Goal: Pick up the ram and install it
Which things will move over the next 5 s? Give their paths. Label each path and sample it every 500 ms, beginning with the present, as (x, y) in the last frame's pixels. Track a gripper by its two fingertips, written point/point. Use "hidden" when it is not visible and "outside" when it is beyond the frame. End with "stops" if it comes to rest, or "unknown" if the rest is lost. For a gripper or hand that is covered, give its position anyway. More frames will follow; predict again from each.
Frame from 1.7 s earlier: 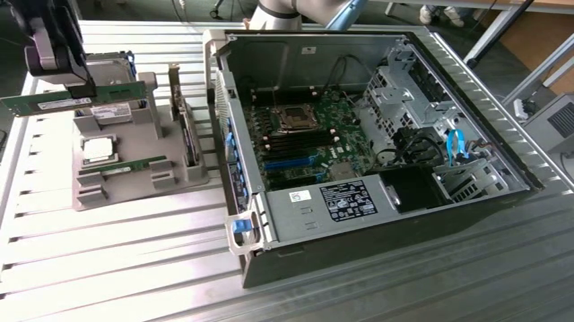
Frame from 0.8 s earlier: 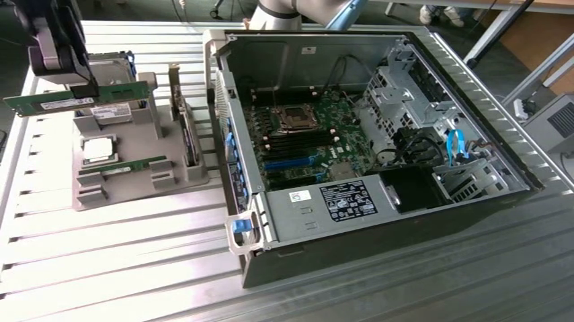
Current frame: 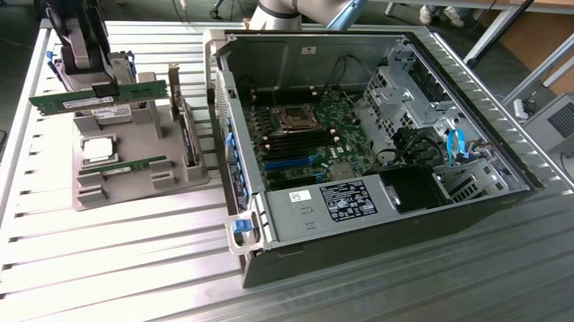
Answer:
green RAM stick: (99, 98) (120, 97) (142, 96) (164, 95) (187, 96) (211, 97) (236, 98) (262, 98) (289, 98) (314, 97) (335, 96)
black robot gripper: (107, 96)/(107, 92) (129, 95)/(129, 91) (150, 94)/(150, 91) (172, 93)/(172, 90) (195, 94)/(195, 90) (219, 95)/(219, 92) (243, 97)/(243, 93) (266, 97)/(266, 94) (290, 97)/(290, 93) (314, 96)/(314, 93) (338, 95)/(338, 91)

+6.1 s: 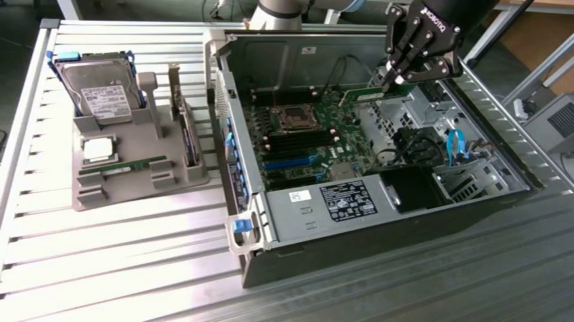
green RAM stick: (379, 93) (378, 88) (375, 80) (374, 80) (368, 84) (359, 90) (350, 97) (341, 104) (333, 111) (327, 116) (322, 120)
black robot gripper: (390, 91)/(390, 89) (388, 86)/(388, 83) (384, 79)/(384, 76) (383, 79)/(383, 76) (378, 82)/(378, 80) (370, 89)/(370, 86) (360, 96)/(360, 93) (351, 103)/(351, 100) (342, 110)/(342, 108) (336, 115)/(336, 112) (331, 119)/(331, 116)

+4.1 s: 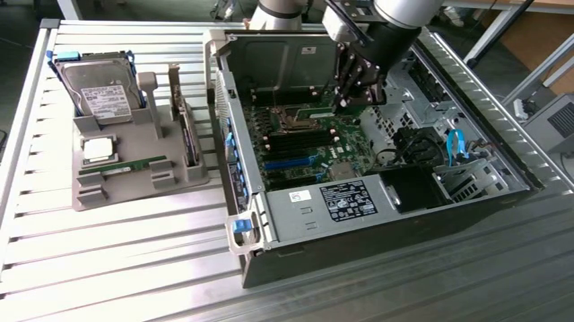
green RAM stick: (331, 113) (326, 116) (321, 120) (316, 124) (311, 128) (309, 130) (308, 133) (306, 135) (304, 138) stops
black robot gripper: (340, 112)/(340, 109) (335, 116)/(335, 113) (330, 119)/(330, 117) (325, 123)/(325, 121) (320, 127)/(320, 124) (319, 129)/(319, 127) (317, 132)/(317, 129) (315, 134)/(315, 132) (314, 137)/(314, 134) stops

